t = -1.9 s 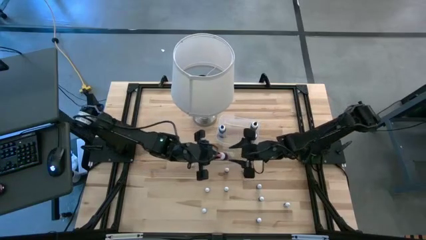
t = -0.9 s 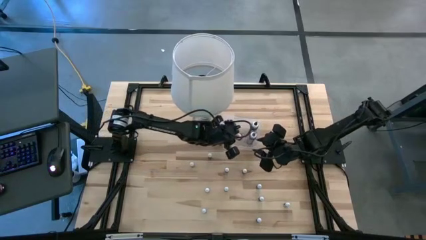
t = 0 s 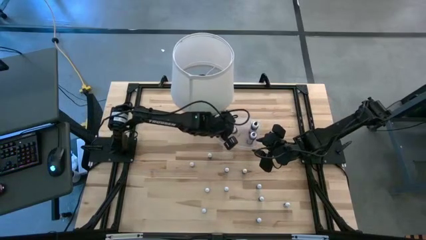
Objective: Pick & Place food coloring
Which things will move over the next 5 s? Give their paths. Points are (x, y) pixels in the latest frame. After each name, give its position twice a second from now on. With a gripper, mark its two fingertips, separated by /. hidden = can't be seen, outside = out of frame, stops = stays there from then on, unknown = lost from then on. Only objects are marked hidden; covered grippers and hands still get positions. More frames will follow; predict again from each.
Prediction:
robot's left gripper: (231, 128)/(231, 129) (230, 126)/(231, 128) (233, 131)/(234, 134) (219, 147)/(220, 151) (182, 152)/(184, 155) (175, 160)/(176, 164) stops
robot's right gripper: (253, 150)/(256, 141) (252, 150)/(256, 141) (251, 148)/(255, 139) (247, 147)/(251, 138) (232, 143)/(233, 141) (228, 139)/(228, 139) (227, 139)/(227, 139) (241, 131)/(241, 131) (248, 127)/(248, 126) (250, 126)/(252, 120) (251, 128)/(254, 122)

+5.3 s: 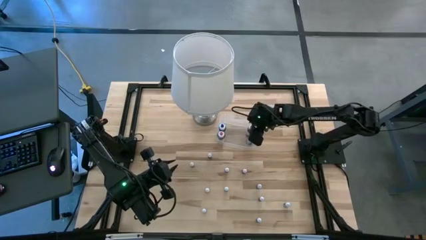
dark green food coloring bottle: (251, 127) (240, 126) (232, 124) (226, 123) stops
brownish food coloring bottle: (252, 138) (252, 138) (252, 138) (252, 138) (252, 138) (252, 138) (252, 138) (252, 138) (252, 138) (248, 137) (238, 135)
robot's right gripper: (250, 131)/(252, 127) (241, 126)/(243, 122) (230, 125)/(232, 121) (228, 124)/(230, 119) (227, 125)/(229, 120) (254, 140)/(255, 134) (254, 137)/(255, 130) (248, 134)/(249, 128) (251, 139)/(252, 133) (251, 140)/(252, 134) (229, 137)/(230, 132)

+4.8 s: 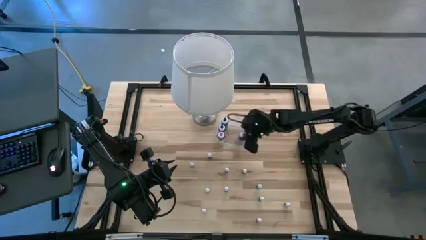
red food coloring bottle: (221, 137) (214, 135) (212, 133) (212, 133) (212, 133) (212, 133) (212, 133) (212, 133) (212, 133) (212, 133) hidden
brownish food coloring bottle: (243, 136) (230, 132) (228, 126) (227, 123) stops
robot's left gripper: (175, 160)/(176, 164) (175, 161)/(176, 164) (174, 161)/(176, 164) (174, 161)/(176, 164) (170, 156)/(172, 159) (164, 147)/(165, 150) (187, 159)/(187, 162) (191, 160)/(191, 163) (192, 159)/(192, 167) (193, 159)/(194, 167) (192, 164)/(193, 167)
robot's right gripper: (242, 138)/(243, 134) (227, 134)/(229, 130) (231, 125)/(233, 121) (230, 123)/(232, 117) (235, 133)/(236, 125) (247, 146)/(247, 138) (237, 154)/(238, 146) (233, 150)/(234, 142) stops

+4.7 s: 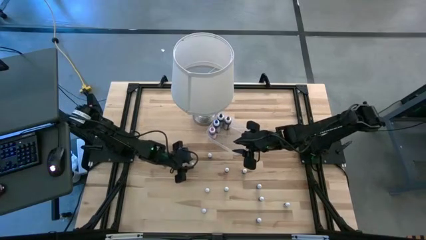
small white bottle cap: (192, 163) hidden hidden hidden hidden hidden hidden hidden hidden (220, 139) (220, 139)
robot's left gripper: (192, 160)/(193, 167) (194, 161)/(194, 163) (211, 154)/(211, 156) (220, 136)/(221, 138) (224, 134)/(224, 136) (220, 134)/(220, 135) (218, 136)/(219, 138) (218, 136)/(220, 141) (218, 138)/(220, 143) (192, 153)/(192, 159) (168, 139)/(169, 145)
robot's right gripper: (233, 150)/(234, 142) (233, 150)/(234, 142) (233, 150)/(234, 142) (232, 150)/(233, 142) (232, 150)/(233, 142) (231, 150)/(232, 142) (231, 150)/(232, 142) (231, 150)/(232, 142) (231, 150)/(232, 142) (231, 150)/(232, 142) (224, 143)/(226, 135)

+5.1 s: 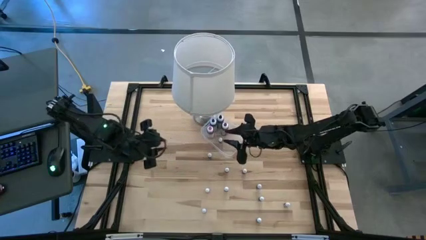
small white bottle cap: (210, 155) (209, 156) (209, 156) (208, 156) hidden hidden hidden hidden hidden (224, 131) (224, 131)
robot's left gripper: (166, 140)/(167, 147) (167, 152)/(167, 157) stops
robot's right gripper: (223, 140)/(225, 132) (219, 136)/(222, 129) (205, 157)/(206, 150) (207, 156)/(208, 149) (208, 157)/(209, 152) (211, 147)/(212, 145) (221, 131)/(222, 129) (224, 135)/(225, 133) (221, 137)/(223, 133) (214, 155)/(214, 149) (209, 185)/(208, 179)

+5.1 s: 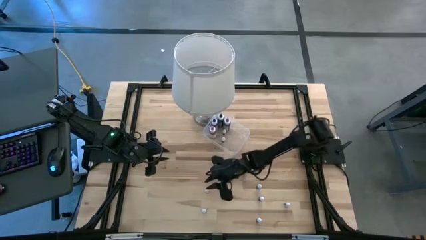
small white bottle cap: (207, 190) (207, 190) (207, 190) (206, 190) hidden hidden hidden hidden (210, 130) stops
robot's right gripper: (207, 188)/(206, 182) (207, 194)/(206, 189) (208, 194)/(206, 188) (205, 191)/(205, 189) (211, 147)/(211, 145) (218, 133)/(219, 131) (216, 135)/(217, 132) (216, 136)/(217, 133) (216, 136)/(217, 133) (216, 132)/(218, 129) (217, 132)/(218, 129)

